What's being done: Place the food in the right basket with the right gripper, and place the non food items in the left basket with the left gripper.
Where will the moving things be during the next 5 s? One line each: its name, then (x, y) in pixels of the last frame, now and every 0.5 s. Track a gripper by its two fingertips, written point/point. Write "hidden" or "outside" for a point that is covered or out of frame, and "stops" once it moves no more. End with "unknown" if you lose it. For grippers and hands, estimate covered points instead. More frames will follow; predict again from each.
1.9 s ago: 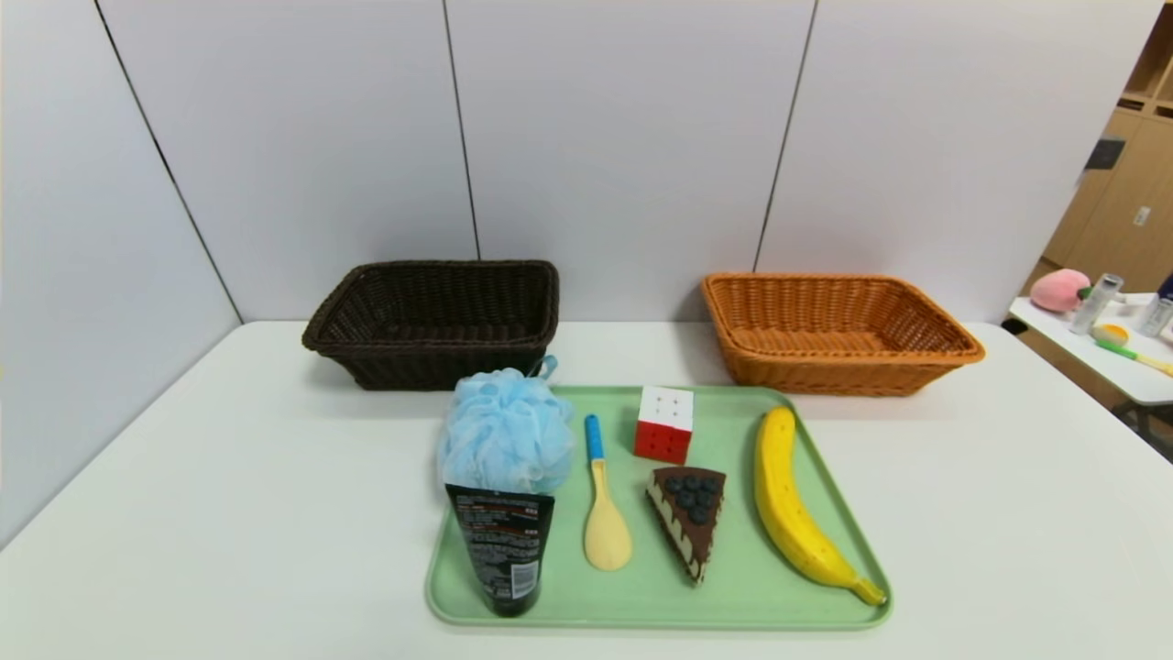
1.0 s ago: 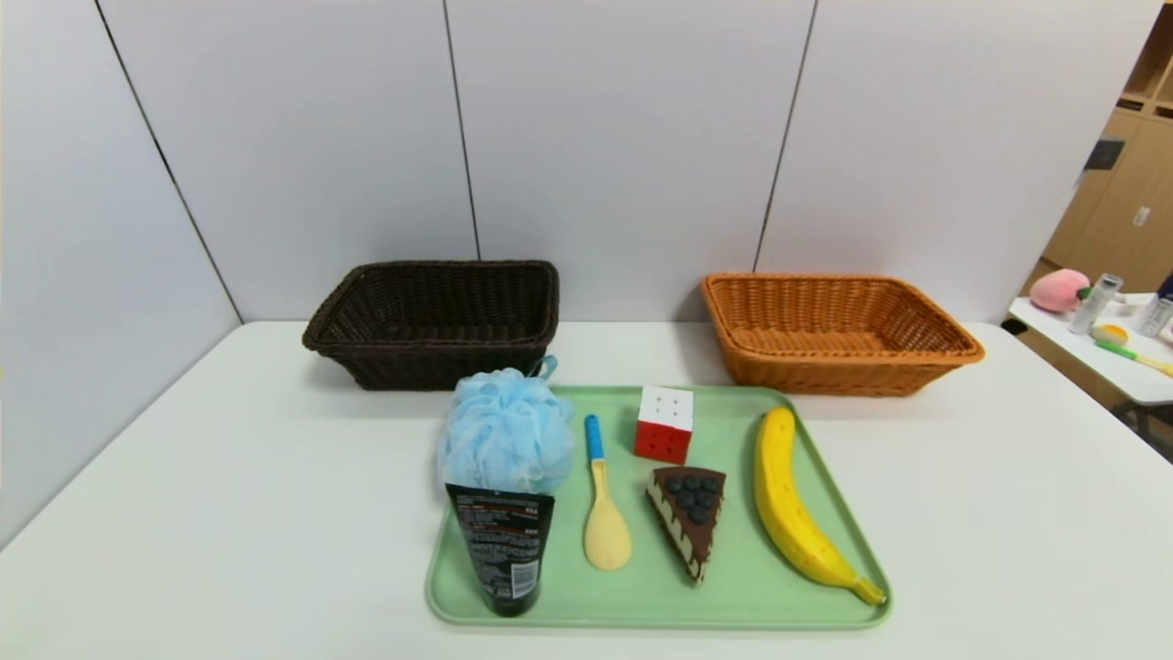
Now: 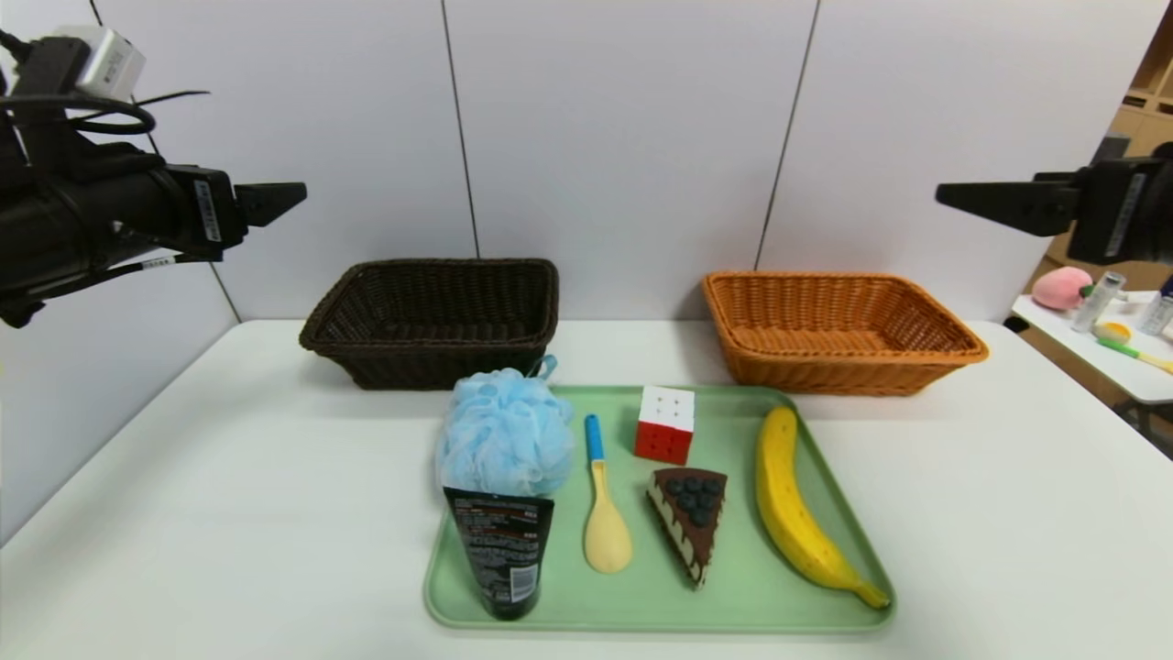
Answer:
robot's left gripper: (194, 179)/(291, 190) (234, 221)/(322, 232) (238, 230)/(325, 243) (238, 237)/(325, 250) (244, 253)/(329, 265) (247, 264)/(332, 276) stops
robot's right gripper: (971, 189)/(1060, 178) (830, 293)/(917, 292) (808, 433)/(901, 413) (767, 472)/(854, 448) (753, 475)/(839, 451) (753, 475)/(838, 452) (751, 477)/(836, 454) (738, 479)/(820, 458) (742, 493)/(824, 470) (741, 497)/(810, 476) (765, 492)/(788, 485)

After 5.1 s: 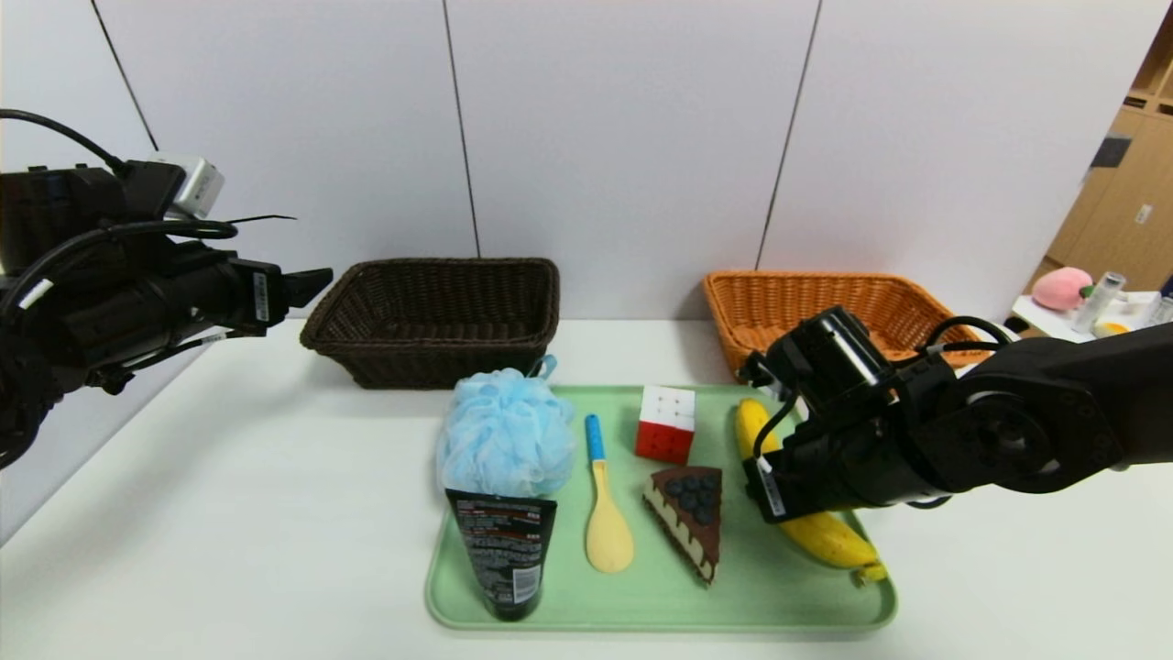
yellow banana: (795, 500) (785, 447) (786, 356) (900, 240) (876, 240) (865, 260) (878, 264) (879, 264) (846, 302) (823, 330) (825, 330)
robot's left gripper: (240, 263)/(325, 275) (241, 268)/(326, 281) (234, 268)/(320, 281) (221, 265)/(311, 279) (213, 275)/(305, 289) (192, 272)/(287, 286) stops
robot's right gripper: (765, 491)/(787, 484) (748, 436)/(770, 430) (762, 344)/(787, 340) (875, 243)/(900, 238) (849, 245)/(872, 242) (838, 263)/(858, 260) (857, 263)/(878, 261) (857, 258)/(878, 256) (844, 260)/(891, 255) (836, 246)/(901, 237) (758, 252)/(834, 236)

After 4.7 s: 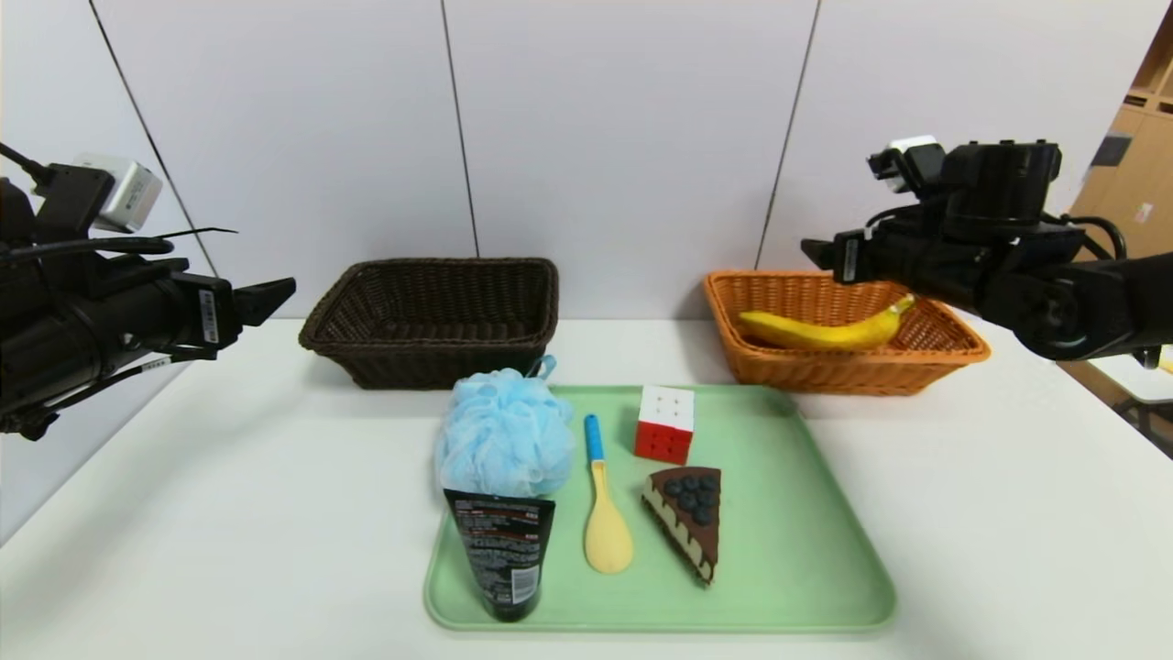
chocolate cake slice: (687, 513) (687, 513) (687, 513) (687, 513) (687, 513) (687, 513) (690, 512) (702, 505) (735, 467) (827, 342) (890, 259)
robot's left gripper: (191, 273)/(287, 287) (189, 274)/(285, 288) (187, 285)/(283, 300) (185, 289)/(282, 304) (188, 299)/(284, 314) (192, 307)/(287, 321) stops
robot's right gripper: (810, 246)/(880, 233) (721, 279)/(804, 265) (690, 421)/(787, 401) (673, 488)/(770, 460) (671, 513)/(764, 484) (659, 520)/(748, 492) (657, 516)/(731, 491) (680, 509)/(717, 497) (694, 481)/(735, 468) (826, 308)/(868, 304) (877, 252)/(915, 250)

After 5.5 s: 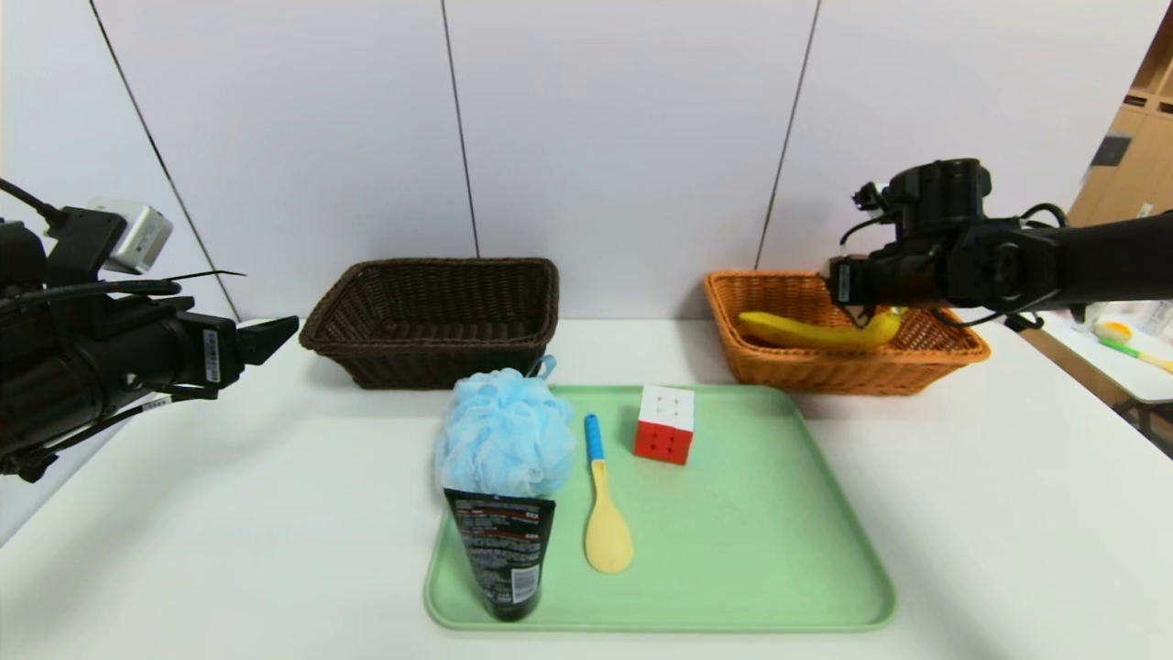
chocolate cake slice: (850, 288) (838, 305) (836, 311) (836, 313) (836, 313) hidden hidden (836, 313) stops
robot's left gripper: (196, 311)/(290, 325) (199, 312)/(292, 326) (197, 312)/(291, 325) (194, 310)/(288, 323) (183, 315)/(281, 330) (168, 311)/(269, 327) (162, 320)/(264, 337) (162, 331)/(265, 347) stops
robot's right gripper: (839, 285)/(870, 283) (827, 302)/(876, 299) (822, 296)/(886, 292) (780, 234)/(858, 223) (697, 304)/(778, 271) (730, 414)/(761, 332) (705, 430)/(725, 353) (672, 429)/(695, 357) (658, 434)/(682, 366) (659, 438)/(684, 373) (655, 440)/(681, 377)

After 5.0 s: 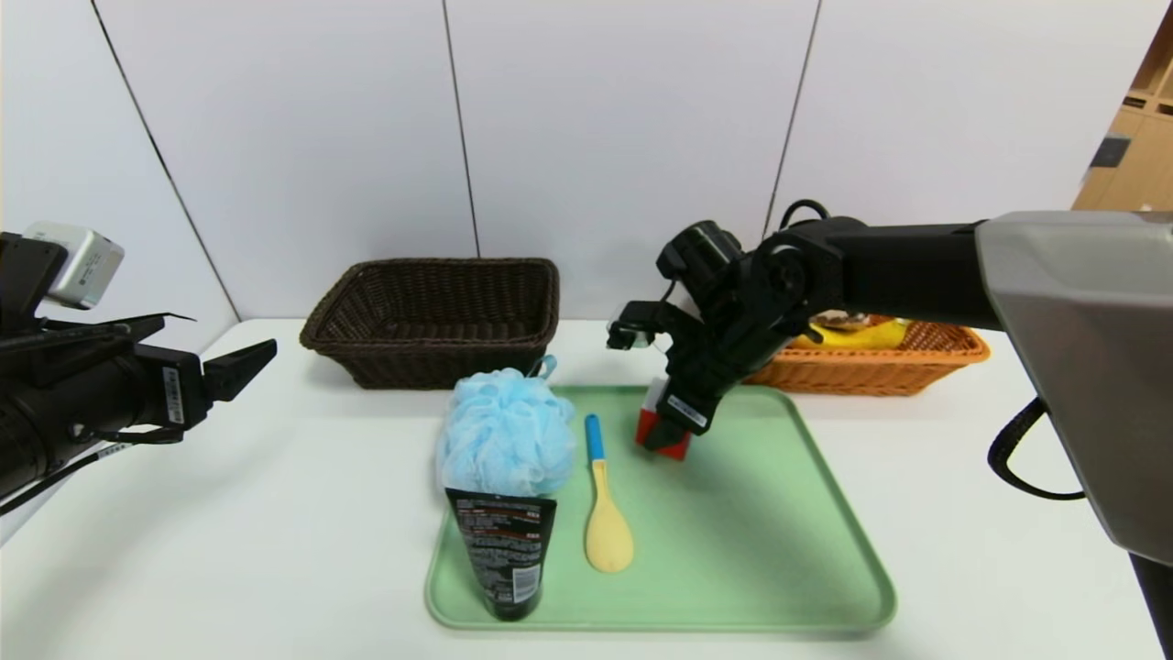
puzzle cube: (669, 420) (669, 420) (671, 416) (671, 410) (655, 382) (596, 301) (515, 249) (503, 275) (485, 303) (467, 317) (467, 317)
robot's right gripper: (655, 440)/(681, 377) (652, 442)/(680, 379) (652, 437)/(680, 378) (657, 421)/(674, 387) (646, 404)/(664, 369) (574, 286)/(605, 256) (494, 233)/(532, 212) (479, 277)/(513, 255) (484, 297)/(524, 270) (495, 287)/(546, 255) (594, 184)/(661, 158)

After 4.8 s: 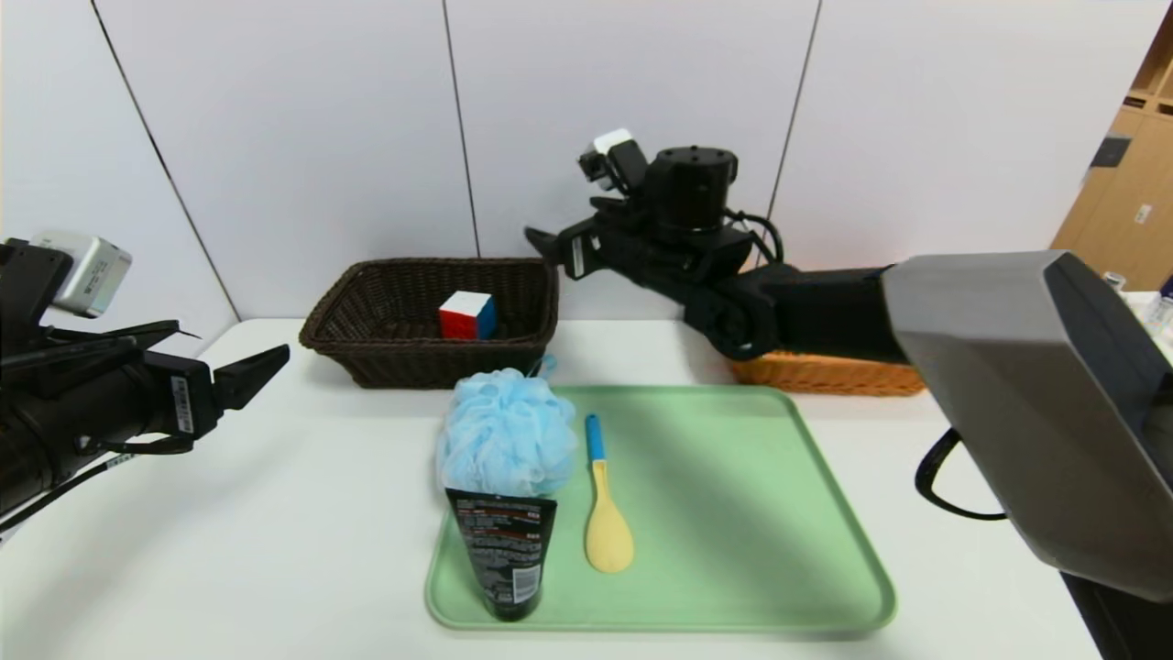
robot's left gripper: (179, 336)/(280, 354) (178, 329)/(279, 345) (220, 315)/(317, 327) (316, 386)/(408, 419) (329, 600)/outside (358, 652)/outside (418, 585)/outside (428, 545)/outside (437, 516)/(467, 628) (453, 514)/(483, 616) (473, 497)/(504, 594)
robot's right gripper: (539, 229)/(600, 202) (737, 154)/(814, 126) (991, 291)/(1103, 274) (1047, 371)/(1167, 362) (1053, 400)/outside (1060, 406)/outside (1050, 410)/(1166, 394) (1043, 411)/(1156, 394) (1037, 406)/(1149, 388) (1032, 383)/(1143, 368) (1024, 386)/(1133, 372)

